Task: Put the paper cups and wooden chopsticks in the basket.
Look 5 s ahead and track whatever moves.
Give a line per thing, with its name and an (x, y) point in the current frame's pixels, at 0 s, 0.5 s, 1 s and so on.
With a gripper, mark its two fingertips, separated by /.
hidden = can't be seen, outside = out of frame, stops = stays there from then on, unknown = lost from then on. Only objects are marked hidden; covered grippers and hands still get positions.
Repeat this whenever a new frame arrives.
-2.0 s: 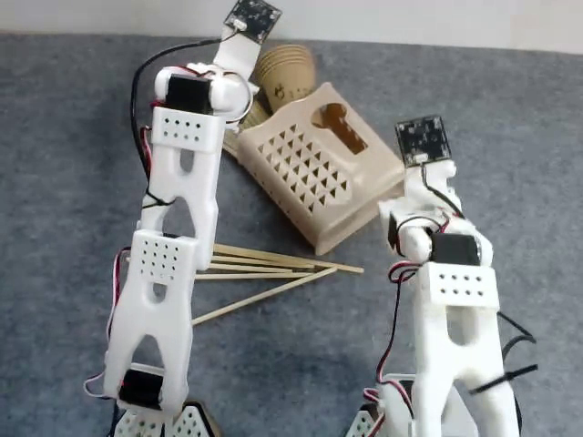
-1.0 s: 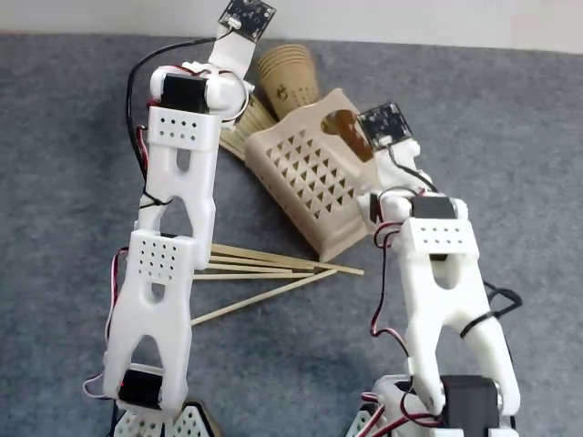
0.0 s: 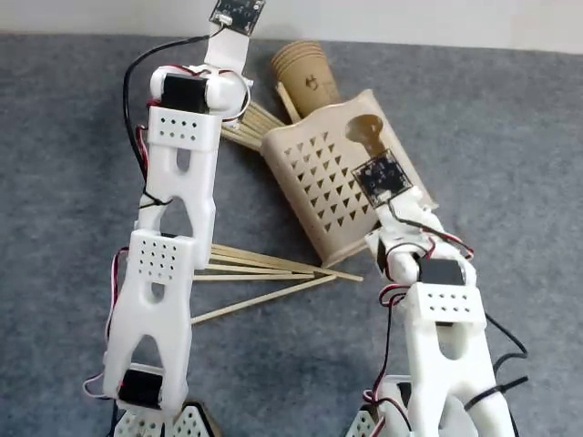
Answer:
beige plastic basket: (348, 177) (353, 177) (362, 180) (372, 163) (381, 148) (386, 146) (391, 143) stops
stack of brown paper cups: (309, 86) (310, 85) (311, 85) (307, 86) (302, 88) (295, 88) (288, 89) stops
bundle of wooden chopsticks: (258, 132) (258, 130) (256, 125) (259, 143) (261, 158) stops
single wooden chopstick: (305, 137) (309, 127) (321, 118) hidden hidden hidden hidden hidden hidden hidden hidden
left gripper: (217, 120)/(230, 107) (224, 122)/(237, 111) (237, 126)/(250, 115) (241, 126)/(267, 117) (243, 123)/(278, 116) (235, 108)/(264, 102) (227, 94)/(251, 88) (208, 93)/(228, 87) (187, 95)/(202, 89) (178, 152)/(192, 148) (169, 209)/(181, 208)
right gripper: (379, 228)/(392, 221) (381, 232)/(394, 225) (388, 239)/(400, 231) (390, 265)/(401, 258) (392, 287)/(402, 280) (392, 291)/(402, 285) (392, 295)/(402, 290) (391, 296)/(401, 291) (391, 297)/(401, 291) (410, 262)/(430, 260) (429, 227)/(459, 229)

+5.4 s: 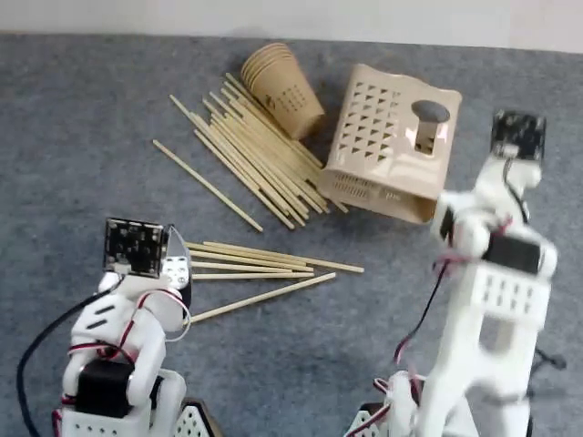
beige plastic basket: (392, 143) (392, 143) (392, 143) (394, 143) (385, 159) (394, 126) (416, 106) (430, 136) (406, 178) (394, 167) (420, 173)
right gripper: (445, 198)/(483, 204) (447, 133)/(488, 138) (437, 107)/(477, 113) (430, 112)/(462, 118) (435, 129)/(450, 129) (448, 101)/(464, 103) (474, 75)/(494, 78) (497, 84)/(522, 84) (480, 124)/(506, 117) (460, 141)/(484, 133) (479, 162)/(501, 160)

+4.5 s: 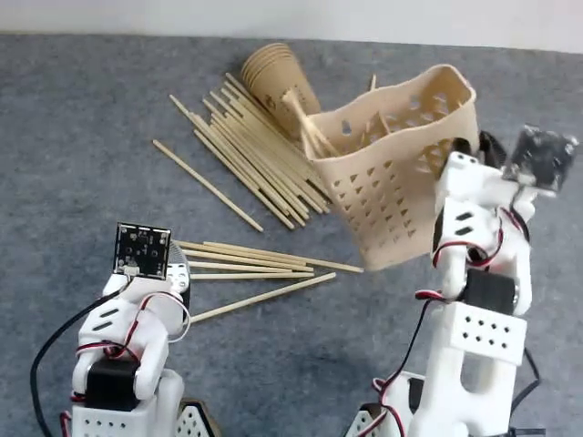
beige plastic basket: (394, 167) (420, 173) (436, 182) (439, 195) (439, 195) (439, 195) (439, 195) (439, 195) (439, 195) (439, 195) (439, 186)
left gripper: (163, 259)/(174, 259) (163, 259)/(174, 259) (163, 259)/(174, 259) (163, 259)/(174, 259) (156, 257)/(167, 257) (149, 255)/(160, 255) (148, 255)/(159, 255) (148, 255)/(159, 255) (145, 255)/(156, 255) (138, 256)/(149, 256) (138, 256)/(149, 256)
right gripper: (460, 141)/(484, 133) (479, 162)/(501, 160) (482, 189)/(504, 194) (458, 226)/(487, 239) (444, 243)/(495, 248) (430, 261)/(503, 258) (354, 207)/(428, 186) (279, 147)/(345, 121) (270, 128)/(333, 106) (266, 118)/(328, 98) (276, 121)/(328, 106)

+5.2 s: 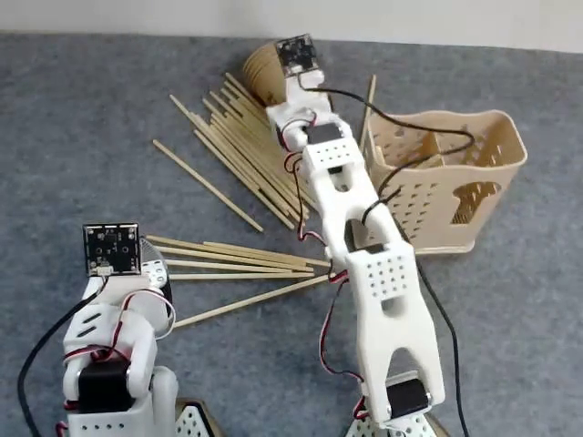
beige plastic basket: (439, 182) (437, 184) (437, 184) (437, 198) (437, 198) (436, 198) (444, 195) stops
stack of brown paper cups: (285, 87) (302, 84) (290, 91) (284, 102) (306, 101) (315, 99) (328, 96) (332, 94) (332, 94) (330, 92) (328, 90)
right gripper: (281, 122)/(328, 109) (284, 122)/(324, 111) (280, 128)/(314, 116) (277, 129)/(314, 117) (275, 122)/(318, 106) (278, 126)/(322, 111) (289, 138)/(327, 126) (293, 139)/(329, 131) (290, 121)/(334, 128) (288, 117)/(331, 129) (289, 117)/(328, 128)

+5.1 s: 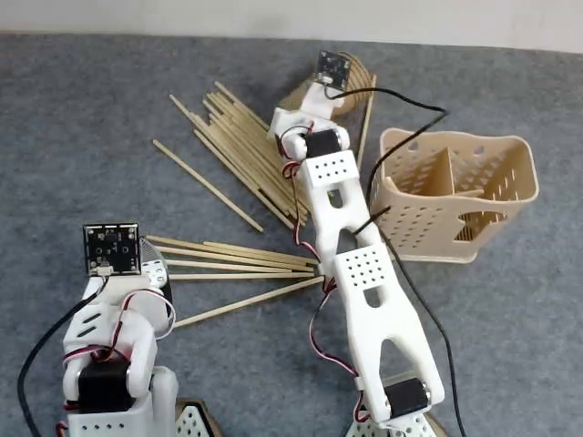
stack of brown paper cups: (328, 89) (304, 75) (304, 75) (305, 75) (307, 76) (311, 78) (324, 98) (342, 131) (351, 139) (359, 147) (360, 148)
single wooden chopstick: (364, 132) (364, 132) (364, 132) (364, 132) (364, 132) (364, 132) (364, 132) hidden hidden (394, 158) (394, 158)
right gripper: (290, 117)/(328, 127) (293, 118)/(315, 124) (294, 120)/(315, 126) (281, 115)/(321, 115) (277, 87)/(332, 89) (279, 100)/(329, 99) (288, 110)/(334, 107) (300, 117)/(343, 112) (304, 126)/(343, 121) (307, 135)/(344, 129) (303, 130)/(344, 132)

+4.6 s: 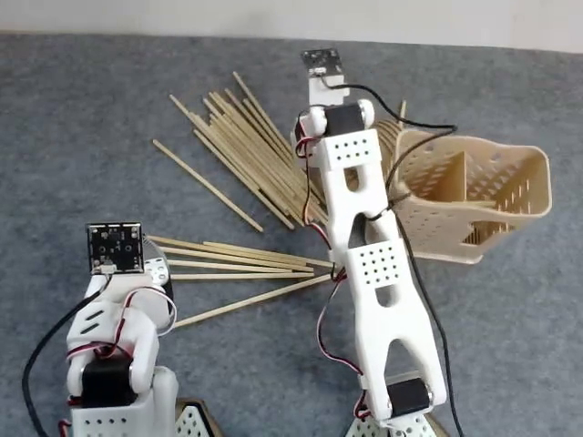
stack of brown paper cups: (361, 148) (360, 148) (360, 147) (360, 147) (360, 147) (362, 151) (361, 150) (345, 117) (328, 67) (330, 39) (427, 39)
right gripper: (308, 137)/(344, 131) (302, 129)/(344, 132) (300, 123)/(345, 137) (304, 128)/(348, 152) (310, 139)/(353, 168) (317, 148)/(358, 177) (320, 151)/(359, 180) (305, 128)/(351, 152) (290, 97)/(345, 107) (293, 88)/(355, 84) (375, 85)/(447, 86)

